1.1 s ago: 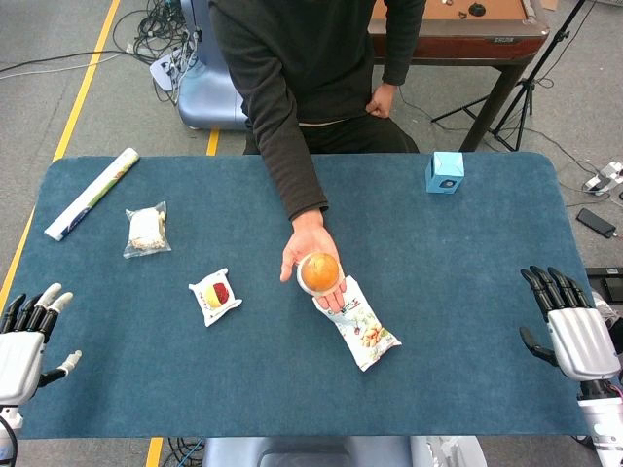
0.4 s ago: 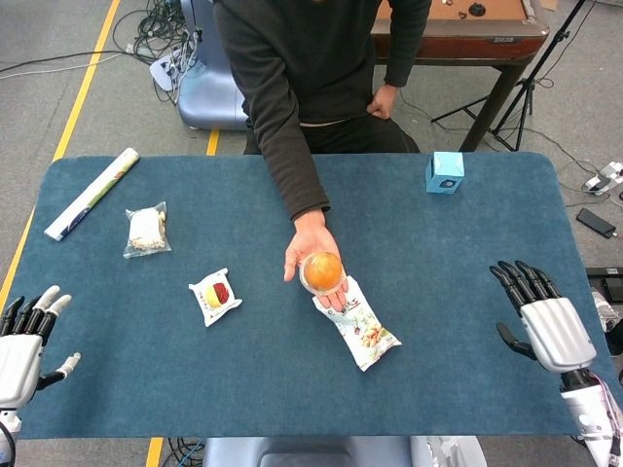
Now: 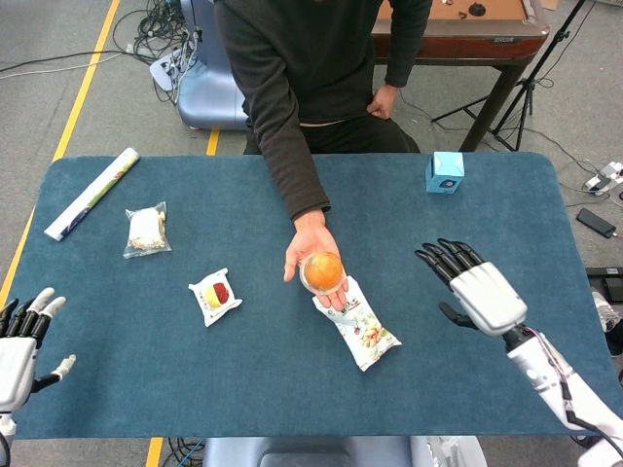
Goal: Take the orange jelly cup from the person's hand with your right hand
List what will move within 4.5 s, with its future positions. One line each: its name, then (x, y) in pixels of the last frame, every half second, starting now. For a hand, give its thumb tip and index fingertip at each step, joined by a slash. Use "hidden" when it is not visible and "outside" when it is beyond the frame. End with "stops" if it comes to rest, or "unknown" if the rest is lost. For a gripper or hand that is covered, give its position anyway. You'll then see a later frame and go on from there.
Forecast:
orange jelly cup: (322, 272) (322, 271) (320, 272) (317, 272) (317, 259) (375, 245) (400, 259) (389, 266) stops
left robot hand: (73, 357)/(64, 299) (71, 357)/(61, 300) (68, 359)/(57, 301) (65, 360)/(55, 302) (63, 359)/(51, 302) (66, 359)/(55, 301) (74, 359)/(65, 302) (72, 360)/(63, 303) (70, 359)/(60, 302) (70, 357)/(60, 299)
right robot hand: (440, 305)/(417, 252) (366, 287)/(332, 242) (337, 288)/(299, 246) (329, 288)/(301, 255) (329, 272)/(304, 240) (384, 263)/(364, 227) (408, 275)/(390, 242) (396, 279)/(379, 248) (413, 277)/(394, 243) (431, 269)/(412, 231)

